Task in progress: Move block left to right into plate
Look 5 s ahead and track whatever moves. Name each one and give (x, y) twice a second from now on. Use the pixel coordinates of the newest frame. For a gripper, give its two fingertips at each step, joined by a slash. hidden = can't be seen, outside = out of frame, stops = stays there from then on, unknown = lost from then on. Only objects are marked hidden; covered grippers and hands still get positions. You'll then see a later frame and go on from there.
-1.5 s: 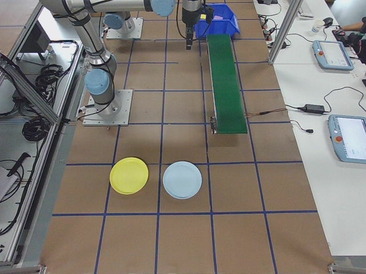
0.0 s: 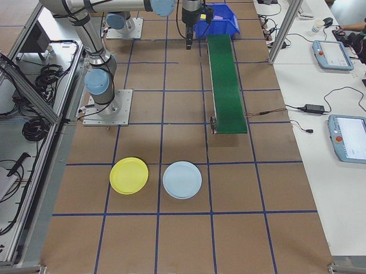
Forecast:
right gripper: outside outside outside (219, 13)/(219, 9) (219, 16)/(219, 12) (218, 19)/(218, 15) (217, 19)/(217, 15) (217, 19)/(217, 16) (216, 19)/(217, 16) (217, 17)/(218, 14) (219, 14)/(219, 11)

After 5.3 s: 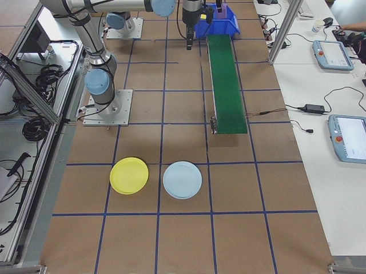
purple block: (221, 11) (222, 28) (223, 35) hidden hidden hidden hidden hidden hidden hidden hidden
left gripper: (189, 49)/(189, 46) (189, 49)/(189, 46) (189, 50)/(189, 46) (192, 56)/(193, 53) (200, 68)/(201, 64) (207, 79)/(209, 75) (215, 89)/(218, 85) (221, 96)/(224, 93) (225, 98)/(228, 95) (228, 101)/(231, 98) (231, 104)/(233, 100)
right gripper: (220, 13)/(220, 9) (221, 29)/(221, 25) (221, 31)/(221, 27) outside outside outside outside (208, 16)/(209, 12) (207, 16)/(209, 13) (206, 17)/(208, 14) (205, 18)/(207, 15)

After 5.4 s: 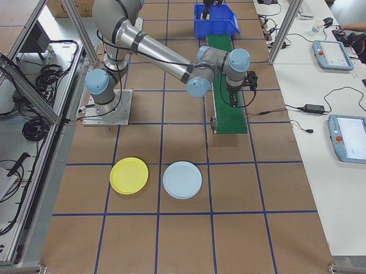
purple block: hidden hidden (228, 77) (228, 79) (229, 83) (229, 86) (230, 90) (231, 94) (231, 99) (232, 104) (234, 110)
yellow block: (205, 18) (206, 13) (207, 8) (209, 10) (210, 13) (213, 21) (216, 30) (218, 35) (220, 39) (222, 44) (222, 47)
left gripper: (233, 107)/(235, 103) (237, 106)/(238, 102) (241, 106)/(240, 101) (241, 106)/(240, 102) (240, 107)/(239, 103) (240, 108)/(239, 103) (239, 109)/(238, 104) (238, 110)/(237, 105) (237, 112)/(236, 106) (236, 114)/(235, 107) (235, 118)/(235, 110)
right gripper: (204, 19)/(206, 15) (205, 14)/(207, 10) (207, 9)/(207, 5) (208, 10)/(209, 7) (210, 13)/(210, 10) (213, 21)/(213, 17) (216, 30)/(216, 26) (217, 27)/(217, 23) (217, 23)/(217, 19) (218, 21)/(217, 17) outside

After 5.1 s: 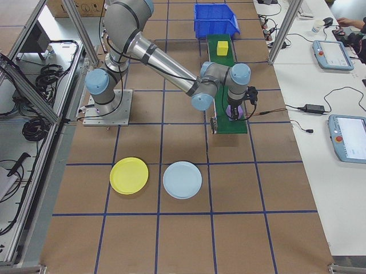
purple block: (234, 111) (225, 126) (213, 141) (198, 157) (184, 173) (179, 175) stops
yellow block: (222, 48) (223, 51) (223, 55) (224, 59) (225, 63) (225, 66) (226, 71) (226, 75) (227, 79) (227, 83) (228, 86)
left gripper: (234, 119)/(234, 111) (223, 132)/(225, 126) (211, 148)/(213, 141) (195, 166)/(198, 159) (180, 185)/(183, 176) (193, 168)/(194, 162) (209, 139)/(210, 133) (226, 108)/(226, 103) (229, 100)/(230, 94) (229, 98)/(230, 92) (229, 95)/(230, 89)

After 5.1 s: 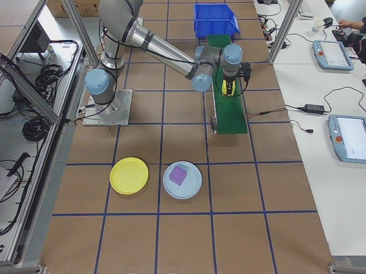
yellow block: (228, 87) (229, 96) (230, 104) (214, 118) (183, 139) (153, 159) (141, 163) (129, 166) stops
left gripper: (229, 95)/(230, 88) (228, 102)/(229, 96) (227, 109)/(229, 103) (211, 124)/(213, 117) (178, 145)/(183, 138) (146, 166)/(153, 160) (133, 171)/(141, 165) (119, 176)/(128, 170) (134, 157)/(141, 151) (155, 131)/(160, 126) (177, 106)/(179, 101)

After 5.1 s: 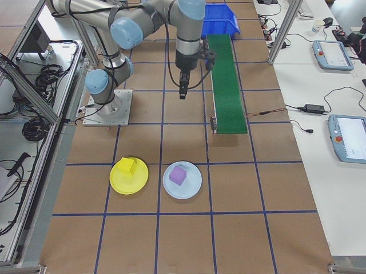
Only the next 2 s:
left gripper: (182, 99)/(184, 94) (187, 76)/(188, 72) (192, 54)/(192, 50) (194, 43)/(195, 39) (194, 43)/(195, 39)

